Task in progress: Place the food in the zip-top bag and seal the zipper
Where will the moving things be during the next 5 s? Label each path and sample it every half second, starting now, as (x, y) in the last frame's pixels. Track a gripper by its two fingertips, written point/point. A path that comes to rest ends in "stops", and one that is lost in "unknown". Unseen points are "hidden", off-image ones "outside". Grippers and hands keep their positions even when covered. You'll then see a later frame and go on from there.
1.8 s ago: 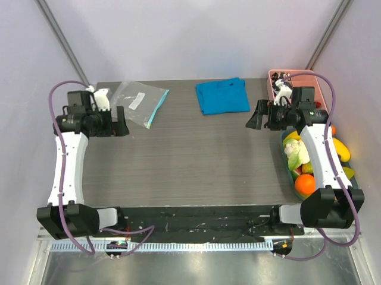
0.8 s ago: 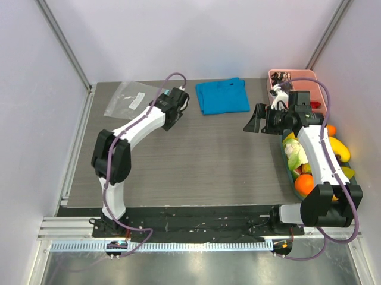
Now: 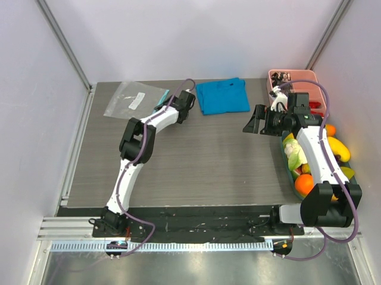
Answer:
clear zip-top bag: (136, 103) (135, 105) (152, 109) (166, 120) (173, 126) (177, 129) (180, 133) (183, 134) (180, 138) (182, 136) (187, 135)
robot's left gripper: (155, 109)/(160, 115) (152, 113)/(152, 113) (157, 107)/(157, 107) (172, 124)/(172, 124) (181, 126)/(181, 126) (186, 127)/(186, 127) (181, 127)/(193, 131) (181, 119)/(196, 125) (180, 122)/(183, 124) (181, 132)/(181, 132) (174, 124)/(174, 124)
robot's right gripper: (244, 130)/(260, 132) (244, 128)/(260, 131) (236, 107)/(247, 114) (211, 101)/(219, 111) (193, 112)/(200, 119) (191, 112)/(196, 117) (192, 123)/(192, 123) (188, 124)/(188, 124) (190, 129)/(190, 129) (195, 132)/(195, 132) (209, 139)/(209, 139)

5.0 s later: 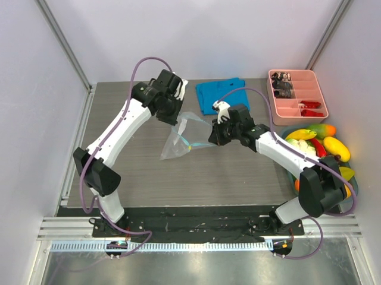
clear zip-top bag: (188, 135) (190, 147) (188, 149) (193, 148) (196, 148) (191, 148) stops
robot's left gripper: (175, 124)/(175, 124) (185, 133)/(185, 133) (187, 139)/(187, 139) (194, 138)/(194, 138) (200, 141)/(200, 141) (196, 138)/(196, 138) stops
robot's right gripper: (209, 140)/(209, 140) (212, 154)/(213, 153) (211, 158)/(217, 139) (234, 118)/(251, 105) (290, 126)/(312, 124) (306, 129)/(327, 131) (296, 149)/(316, 150) (288, 152)/(309, 150) (287, 153)/(308, 150) (288, 153)/(307, 151) (291, 148)/(306, 147)

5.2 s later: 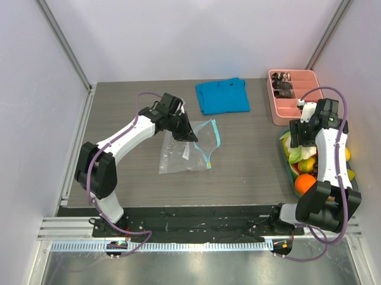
clear zip-top bag: (188, 147) (188, 147) (187, 147) (186, 148) (187, 148) (190, 149) (206, 149) (219, 152) (212, 146) (211, 146) (208, 148)
white cauliflower: (299, 147) (296, 149) (296, 150) (296, 150) (293, 142) (273, 129) (240, 117) (227, 124) (226, 134) (223, 140) (216, 147)
robot's left gripper: (197, 140)/(197, 140) (197, 141)/(197, 141) (197, 141)/(197, 141) (197, 142)/(197, 142) (197, 142)/(197, 142) (199, 143)/(199, 143) (210, 137)/(210, 137) (215, 129)/(215, 129) stops
robot's right gripper: (293, 146)/(307, 145) (290, 142)/(308, 141) (285, 150)/(307, 148) (287, 151)/(308, 148) (297, 145)/(302, 144) (275, 136)/(282, 136) (241, 117)/(244, 117) (227, 131)/(232, 131) (222, 143)/(231, 140) (226, 138)/(240, 129) (238, 146)/(250, 147)

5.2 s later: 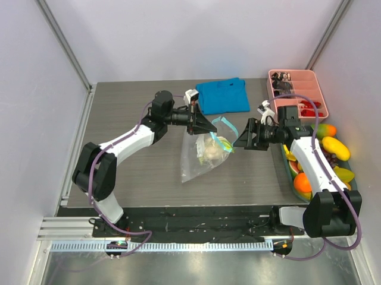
clear zip-top bag: (207, 148) (212, 149) (226, 141) (229, 151) (228, 155) stops
white cauliflower: (214, 149) (218, 151) (226, 150) (230, 160) (230, 164) stops
yellow mango: (336, 148) (336, 148) (336, 148) (336, 148) (336, 148) (336, 148) (336, 148) (336, 148) (335, 148) (333, 146) (321, 135)
robot's left gripper: (217, 130)/(217, 130) (218, 131)/(218, 131) (215, 131)/(215, 131) (208, 148)/(208, 148) (211, 149)/(211, 149) (212, 148)/(212, 148) stops
robot's right gripper: (234, 144)/(245, 147) (234, 140)/(241, 143) (242, 136)/(242, 136) (249, 146)/(250, 146) (262, 125)/(282, 119) (315, 146)/(338, 143) (330, 155)/(348, 150) (327, 150)/(342, 141) (328, 151)/(343, 140) (328, 152)/(340, 143) (317, 130)/(330, 121)

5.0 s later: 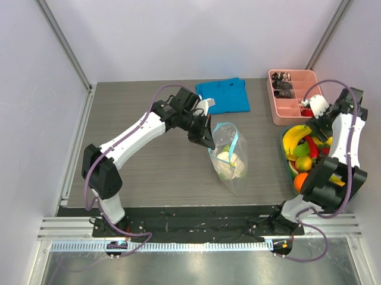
clear zip-top bag: (229, 156) (229, 156) (230, 156) (229, 156) (227, 155) (223, 156) (220, 155) stops
white cauliflower: (230, 164) (230, 164) (230, 164) (227, 164) (219, 162) (212, 159) stops
yellow mango: (327, 138) (263, 105) (228, 120) (229, 140) (225, 160) (214, 176) (211, 176) stops
round orange: (304, 182) (304, 182) (304, 182) (304, 182) (304, 182) (304, 182) (304, 182) (305, 183) (304, 182) (302, 157) (271, 119)
robot's left gripper: (215, 148)/(215, 148) (216, 147)/(216, 147) (216, 147)/(216, 147) (218, 143)/(218, 143) (222, 141)/(222, 141) (218, 140)/(218, 140) stops
robot's right gripper: (321, 138)/(333, 129) (258, 93)/(270, 87) (216, 120)/(225, 119) (224, 144)/(234, 141) (225, 151)/(238, 144) (260, 130)/(280, 127) (297, 161)/(317, 157) (296, 187)/(316, 183) (298, 189)/(315, 186) (302, 164)/(318, 160) (264, 126)/(276, 118)

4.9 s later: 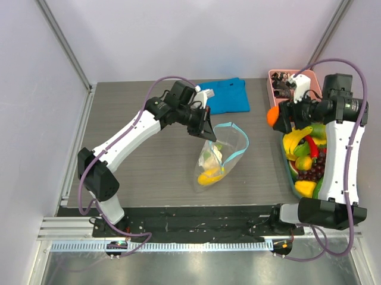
round orange: (278, 117) (236, 130) (222, 163) stops
bunch of bananas: (295, 141) (295, 141) (295, 141) (295, 141) (295, 141) (295, 141) (295, 138) (294, 132) (285, 108) (256, 109) (224, 121)
robot's right gripper: (275, 127)/(288, 120) (236, 141)/(244, 132) (244, 135)/(258, 126) (306, 127)/(325, 126) (304, 140)/(320, 128) (296, 139)/(306, 123) (304, 131)/(307, 127) (308, 126)/(309, 124) (306, 106)/(309, 104) (275, 92)/(278, 89) (247, 115)/(248, 112)

